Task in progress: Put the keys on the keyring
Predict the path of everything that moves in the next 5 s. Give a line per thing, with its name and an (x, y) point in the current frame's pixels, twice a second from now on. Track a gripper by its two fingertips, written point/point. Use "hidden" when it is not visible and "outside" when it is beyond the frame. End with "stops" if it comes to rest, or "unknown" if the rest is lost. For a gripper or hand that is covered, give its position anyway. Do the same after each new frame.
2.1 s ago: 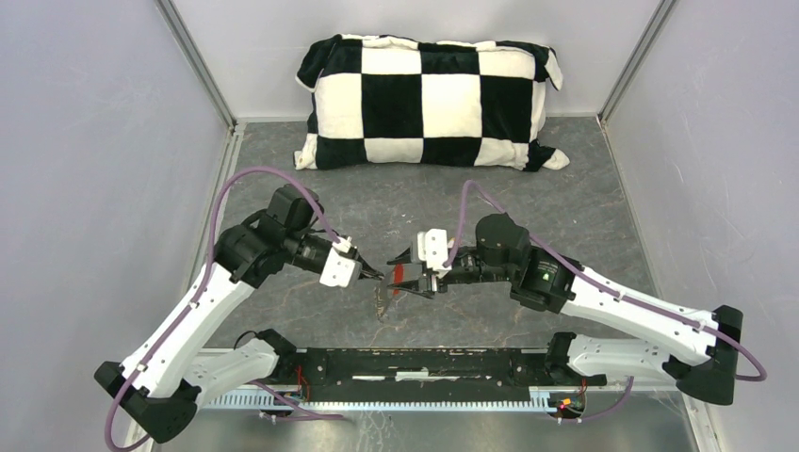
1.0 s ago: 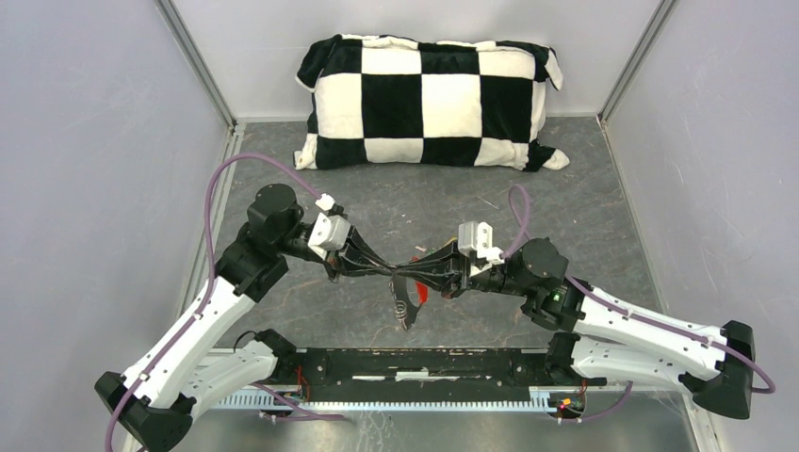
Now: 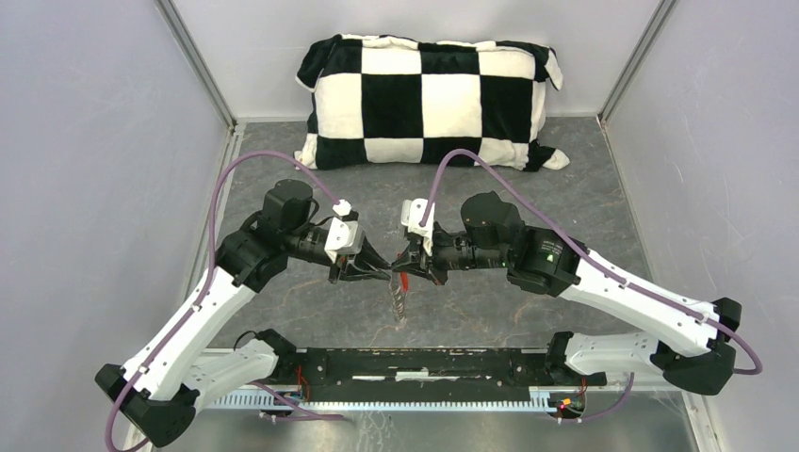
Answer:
metal keyring holder with red tab: (399, 292) (396, 290) (388, 295) (390, 289) (381, 297) (384, 303) (383, 310) (394, 297) (399, 290) (401, 285) (402, 279)
robot's left gripper: (392, 271)/(391, 276) (391, 273)/(391, 273) (391, 279)/(391, 279) (384, 277)/(384, 277) (376, 288)/(376, 288) (372, 296)/(372, 296) (380, 297)/(380, 297) (391, 285)/(391, 285) (398, 269)/(398, 269) stops
robot's right gripper: (392, 265)/(392, 265) (389, 269)/(390, 258) (410, 280)/(414, 255) (411, 270)/(418, 245) (416, 252)/(429, 230) (425, 251)/(439, 234) (424, 253)/(438, 234) (413, 266)/(418, 242) (405, 280)/(405, 259) (400, 274)/(399, 260) (396, 263)/(396, 263)

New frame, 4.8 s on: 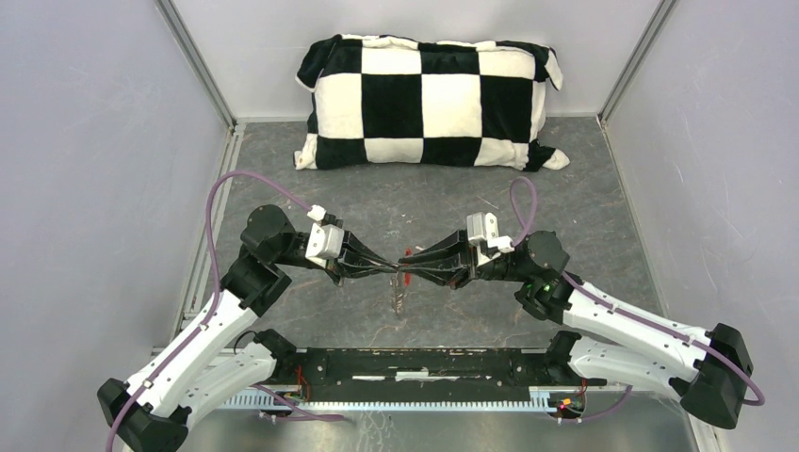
metal keyring holder with red tab: (401, 281) (403, 276) (396, 281) (397, 281) (399, 283) (397, 285) (394, 289) (387, 289) stops
robot's left gripper: (399, 268)/(399, 268) (398, 266)/(397, 274) (396, 274)/(396, 274) (396, 272)/(396, 272) (397, 270)/(397, 270) (393, 273)/(393, 273) (390, 280)/(390, 280) stops
robot's right gripper: (399, 265)/(399, 261) (396, 258)/(396, 258) (396, 262)/(396, 262) (396, 265)/(396, 265) (396, 264)/(396, 264) (405, 251)/(418, 216) (452, 237)/(477, 227) (436, 248)/(449, 234) (437, 253)/(440, 235) (436, 256)/(435, 242) (434, 252)/(434, 244)

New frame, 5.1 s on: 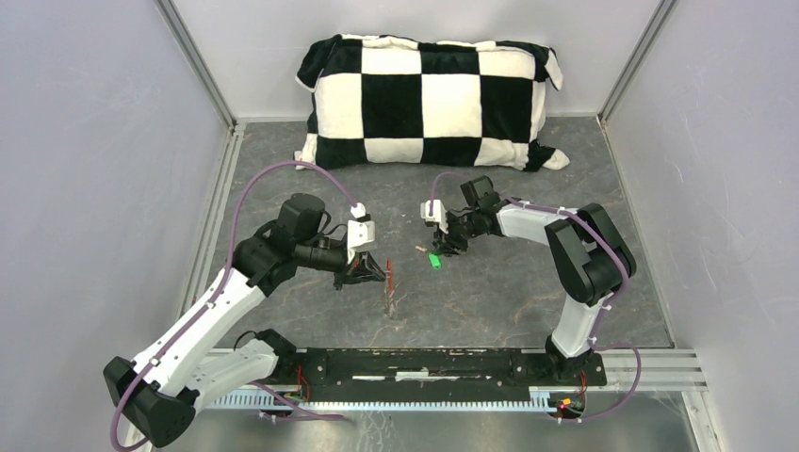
metal keyring holder with red tab: (390, 285) (393, 283) (391, 282) (383, 275) (375, 271) (372, 269) (376, 270) (376, 273) stops
key with green tag: (432, 257) (429, 256) (418, 267) (423, 281) (398, 282) (376, 275) (368, 274) (366, 274) (367, 274) (367, 273) (371, 268)
robot's left gripper: (386, 278)/(386, 278) (386, 276)/(386, 276) (383, 274)/(383, 274) (376, 264)/(376, 264) (371, 265)/(371, 265) (369, 263)/(369, 263) (370, 262)/(370, 262) (368, 265)/(368, 265) stops
robot's right gripper: (435, 252)/(434, 245) (433, 249)/(433, 249) (423, 259)/(423, 259) (417, 278)/(417, 278) (406, 279)/(406, 279) (378, 266)/(378, 266) (372, 266)/(372, 266) (370, 267)/(370, 267) (371, 266)/(371, 266) (367, 266)/(367, 266) (372, 262)/(372, 262)

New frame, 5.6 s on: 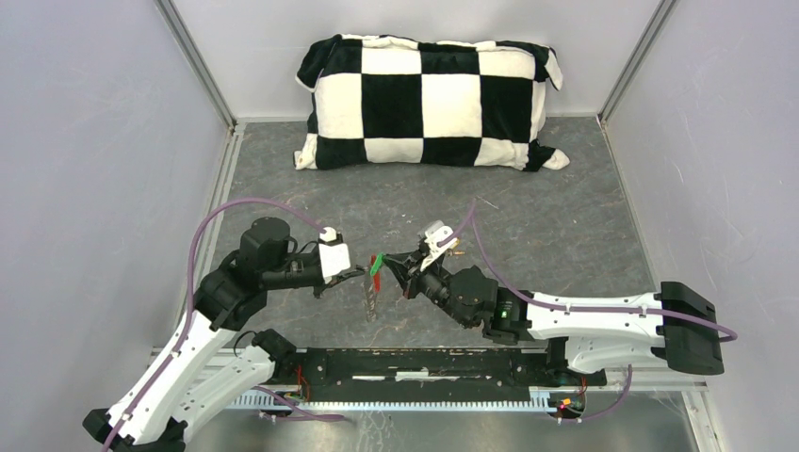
metal keyring holder with red tab: (373, 283) (373, 278) (373, 275) (373, 276) (373, 266) (373, 269) stops
key with green tag: (377, 263) (396, 271) hidden hidden (434, 308) (434, 308) (432, 308) (431, 308) (430, 308) (422, 304) (396, 297)
robot's right gripper: (384, 256)/(384, 256) (396, 263)/(396, 263) (438, 287)/(438, 287) (421, 300)/(448, 277) (429, 294)/(451, 275) (432, 319)/(446, 308) (430, 310)/(440, 304) (431, 307)/(438, 304) (435, 310)/(439, 307) (435, 302)/(435, 302) (402, 292)/(402, 292)

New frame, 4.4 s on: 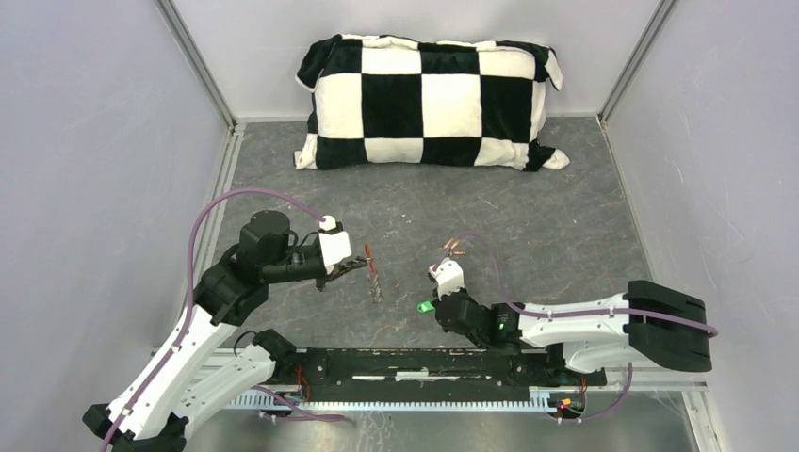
key with green tag: (429, 306) (404, 299) (375, 295) (368, 286) (407, 291) hidden (432, 311) stops
robot's right gripper: (437, 304)/(437, 304) (420, 298)/(420, 298) (382, 288)/(382, 288) (376, 278)/(376, 278) (414, 286)/(414, 286) (445, 298)/(445, 298) (421, 304)/(437, 286) (433, 310)/(445, 298) (425, 302)/(433, 294) (432, 299)/(437, 295) (436, 298)/(440, 294)

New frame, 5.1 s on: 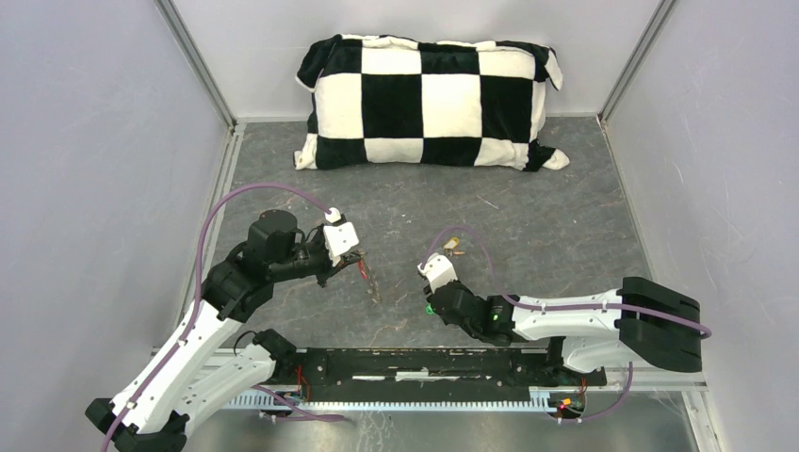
key with green tag: (433, 308) (434, 306) (436, 302) (436, 302) (436, 302) (435, 302) (434, 302) (434, 302) (432, 302) (418, 296) (404, 290)

